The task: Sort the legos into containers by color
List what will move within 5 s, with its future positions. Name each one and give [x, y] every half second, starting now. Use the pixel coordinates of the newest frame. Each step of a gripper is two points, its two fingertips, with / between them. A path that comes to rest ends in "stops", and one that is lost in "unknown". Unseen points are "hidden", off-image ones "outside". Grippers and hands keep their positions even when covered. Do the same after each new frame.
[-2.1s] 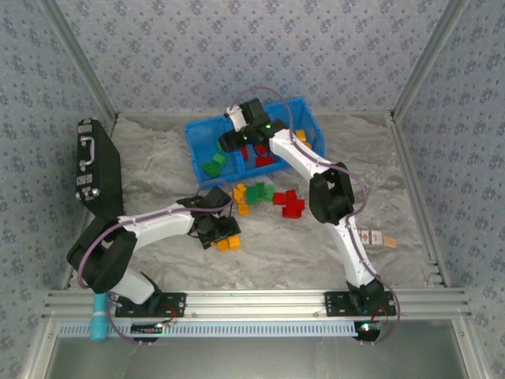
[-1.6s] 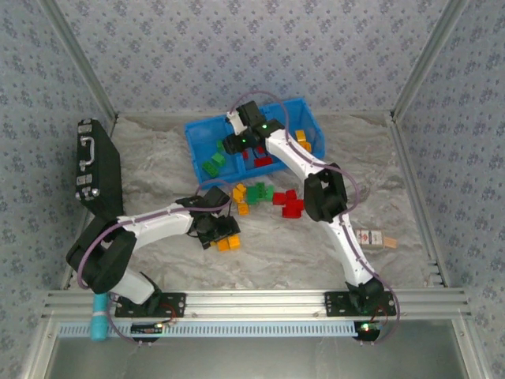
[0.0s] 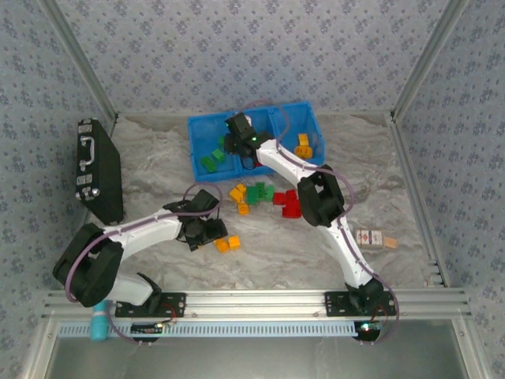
robot's left gripper: [203, 244]/[221, 235] [204, 244]/[221, 235] [204, 244]/[219, 238] [205, 244]/[224, 236] [213, 242]/[234, 230] [217, 257]/[235, 242] [220, 253]/[234, 237] [211, 253]/[225, 236] [218, 250]/[230, 233] [212, 254]/[225, 236] [210, 256]/[224, 238]
robot's right gripper: [230, 144]/[238, 145] [228, 141]/[243, 146] [224, 138]/[245, 141] [249, 122]/[272, 124] [255, 130]/[277, 132] [265, 127]/[285, 129] [279, 127]/[298, 131] [277, 128]/[297, 130] [277, 129]/[297, 131] [275, 131]/[295, 132] [272, 134]/[292, 135]

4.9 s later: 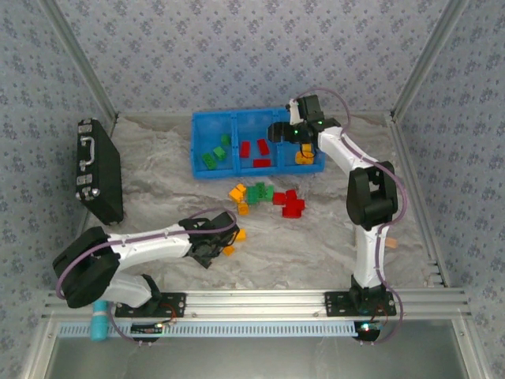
curved yellow lego: [226, 249] [226, 251] [232, 242] [239, 231] [252, 209] [269, 181] [285, 153] [289, 148] stops
square yellow lego: [239, 235] [239, 235] [245, 231] [251, 225] [254, 223] [254, 223] [254, 223] [254, 223] [254, 224] hidden hidden
robot's left gripper: [210, 256]/[224, 238] [210, 256]/[223, 242] [212, 255]/[222, 246] [219, 248]/[225, 242] [249, 179]/[255, 173] [294, 126]/[300, 121] [292, 128]/[304, 121] [212, 83]/[234, 75] [136, 145]/[165, 135] [125, 158]/[156, 149] [145, 174]/[169, 165]
robot's right gripper: [272, 134]/[292, 135] [272, 134]/[292, 134] [277, 133]/[297, 133] [284, 130]/[304, 132] [313, 127]/[335, 130] [329, 151]/[352, 158] [317, 166]/[339, 171] [276, 215]/[298, 209] [244, 225]/[270, 219] [247, 228]/[268, 222] [257, 222]/[268, 219]

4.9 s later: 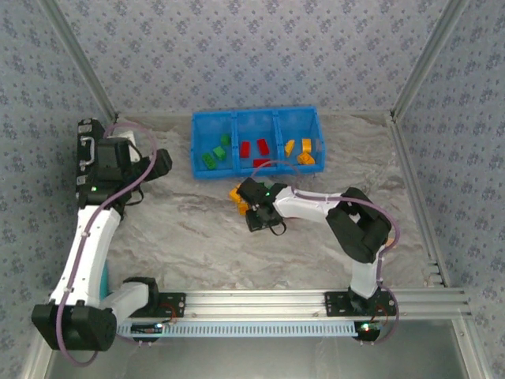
square yellow lego: [243, 208] [243, 208] hidden hidden hidden hidden hidden hidden hidden hidden [309, 157]
robot's left gripper: [136, 167]/[164, 157] [190, 197]/[214, 192] [221, 215]/[244, 214] [224, 216]/[247, 214] [232, 212]/[253, 210] [236, 210]/[248, 209] [236, 210]/[244, 210] [253, 181]/[261, 181] [283, 151]/[291, 152] [294, 143]/[302, 143] [284, 140]/[300, 140]
robot's right gripper: [255, 224]/[267, 221] [273, 182]/[285, 179] [300, 138]/[313, 138] [292, 142]/[306, 141] [289, 141]/[308, 138] [290, 137]/[313, 132] [297, 144]/[320, 137] [306, 174]/[330, 170] [307, 209]/[329, 211] [309, 219]/[332, 222] [304, 222]/[327, 223]

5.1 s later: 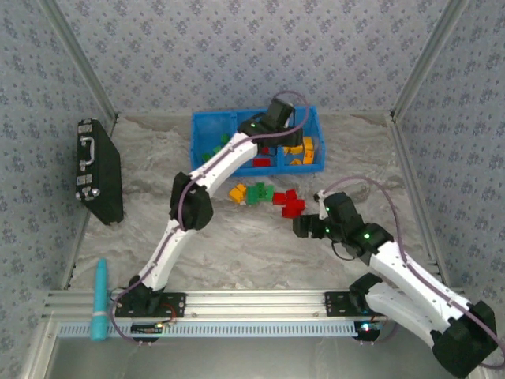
square yellow lego: [236, 194] [236, 194] hidden hidden hidden hidden hidden hidden hidden hidden [297, 152]
robot's left gripper: [280, 135]/[296, 136] [176, 109]/[197, 106] [132, 153]/[156, 147] [136, 155]/[160, 150] [137, 156]/[161, 150] [137, 156]/[161, 151] [138, 156]/[162, 151] [147, 159]/[168, 154] [202, 198]/[220, 195] [224, 193]/[240, 190] [229, 189]/[245, 186]
robot's right gripper: [296, 222]/[318, 219] [239, 206]/[256, 193] [226, 203]/[242, 189] [230, 206]/[245, 194] [227, 203]/[240, 192] [233, 202]/[239, 197] [243, 175]/[250, 170] [295, 147]/[302, 145] [293, 146]/[305, 145] [297, 141]/[310, 140] [310, 143]/[323, 143]

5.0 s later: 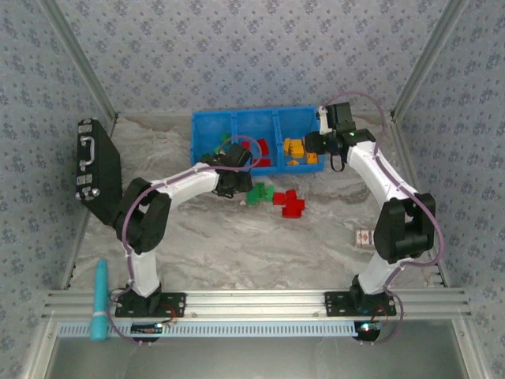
robot's left gripper: [229, 189]/[245, 186] [231, 188]/[245, 185] [233, 187]/[241, 186] [231, 198]/[237, 198] [276, 135]/[284, 134] [284, 134]/[290, 133] [285, 137]/[297, 135] [246, 123]/[262, 123] [156, 150]/[176, 148] [140, 177]/[169, 181] [140, 176]/[169, 179]
robot's right gripper: [310, 143]/[322, 143] [315, 142]/[326, 143] [312, 144]/[323, 145] [311, 144]/[323, 144] [331, 155]/[344, 158] [326, 195]/[339, 199] [316, 212]/[330, 215] [291, 182]/[307, 183] [272, 186]/[284, 167] [275, 207]/[277, 184] [280, 212]/[281, 191]

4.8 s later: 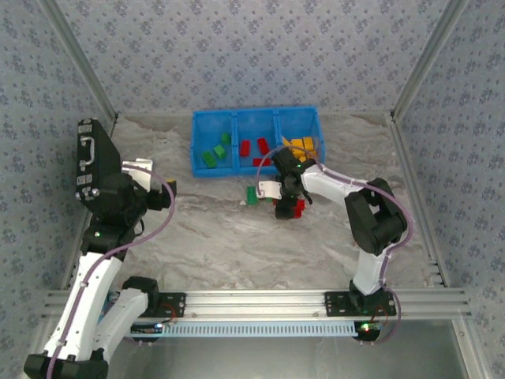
red lego: [279, 198] [279, 200] hidden hidden [263, 157] hidden hidden hidden hidden hidden hidden
robot's right gripper: [280, 213]/[280, 190] [279, 207]/[279, 193] [280, 205]/[280, 197] [256, 155]/[257, 146] [247, 154]/[252, 140] [246, 147]/[259, 127] [252, 175]/[279, 168] [267, 183]/[287, 188] [265, 187]/[280, 190] [266, 190]/[276, 191] [267, 190]/[273, 191]

